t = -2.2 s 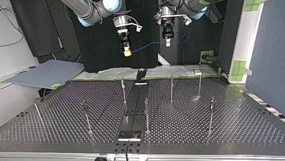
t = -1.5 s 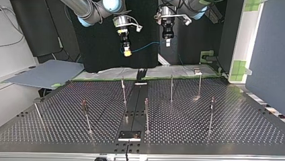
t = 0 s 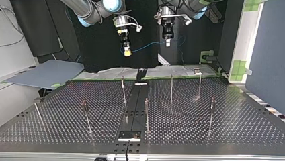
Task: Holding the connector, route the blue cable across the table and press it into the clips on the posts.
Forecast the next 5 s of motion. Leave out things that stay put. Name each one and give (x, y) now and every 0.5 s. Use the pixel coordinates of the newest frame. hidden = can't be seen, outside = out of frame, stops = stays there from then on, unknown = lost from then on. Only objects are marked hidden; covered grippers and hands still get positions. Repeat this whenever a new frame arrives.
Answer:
blue cable with connector: (170, 43) (169, 43) (168, 43) (170, 43) (169, 43) (171, 42) (175, 41) (177, 46) (181, 50) (184, 55) (187, 62)
robot's left gripper: (168, 46) (168, 46) (168, 46) (169, 45) (169, 45) (173, 44) (184, 42) (183, 48) (189, 55) (199, 60) (209, 69)
robot's right gripper: (128, 53) (128, 53) (128, 53) (128, 53) (128, 53) (130, 52) (130, 45) (137, 50) (145, 61) (149, 70) (155, 74)

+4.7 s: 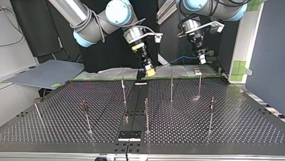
blue cable with connector: (185, 57) (189, 65) (192, 73) (195, 80) (198, 85) (199, 88) (201, 91) (201, 95) (200, 97) (200, 95) (199, 92)
robot's left gripper: (203, 63) (210, 73) (217, 82) (222, 92) (226, 98) (230, 103) (229, 108) (228, 114) (228, 113) (235, 107) (222, 95)
robot's right gripper: (151, 72) (157, 77) (159, 87) (161, 92) (164, 95) (166, 97) (167, 101) (165, 110) (163, 112) (163, 108) (165, 103)

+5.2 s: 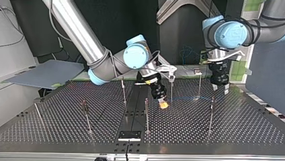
blue cable with connector: (199, 91) (199, 91) (199, 91) (199, 92) (199, 93) (199, 92) (200, 90) (199, 83) (198, 79) stops
robot's left gripper: (222, 92) (215, 87) (204, 92) (201, 101) (197, 103) (198, 103) (195, 95) (191, 82) (186, 77) (185, 78) (182, 80)
robot's right gripper: (164, 102) (163, 102) (163, 102) (163, 102) (162, 103) (161, 103) (160, 97) (156, 86) (154, 76) (151, 77) (149, 79)

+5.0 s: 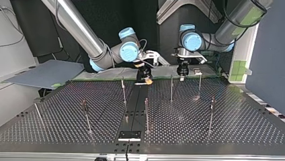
blue cable with connector: (197, 81) (198, 82) (196, 84) (196, 85) (196, 87) (195, 85) (194, 82) (193, 80) (191, 79) (191, 80) (191, 81)
robot's left gripper: (182, 80) (183, 83) (182, 89) (183, 96) (185, 93) (185, 84) (183, 79) (173, 76) (162, 74) (160, 78) (161, 83)
robot's right gripper: (149, 79) (148, 78) (145, 85) (141, 88) (140, 87) (141, 87) (141, 87) (138, 87) (136, 87) stops

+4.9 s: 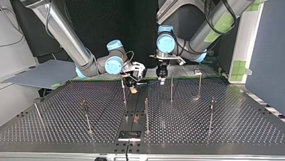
blue cable with connector: (191, 81) (191, 84) (190, 85) (190, 85) (190, 85) (190, 86) (189, 88) (187, 89) (185, 92) (182, 95) (183, 99)
robot's left gripper: (161, 82) (158, 88) (157, 90) (158, 92) (159, 91) (162, 92) (163, 96) (164, 94) (163, 98) (160, 101) (163, 110)
robot's right gripper: (135, 88) (135, 88) (131, 90) (131, 90) (133, 89) (134, 92) (130, 98) (123, 95) (119, 94) (114, 97) (117, 99)

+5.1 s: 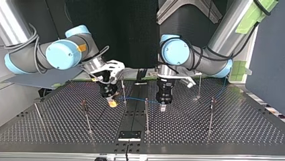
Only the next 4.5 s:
blue cable with connector: (183, 100) (179, 103) (176, 105) (175, 103) (174, 101) (175, 98) (175, 97) stops
robot's left gripper: (163, 111) (162, 118) (165, 123) (164, 119) (163, 110) (160, 99) (152, 95) (135, 93) (132, 103) (129, 106)
robot's right gripper: (116, 100) (109, 107) (102, 114) (101, 114) (102, 113) (103, 112) (102, 112) stops

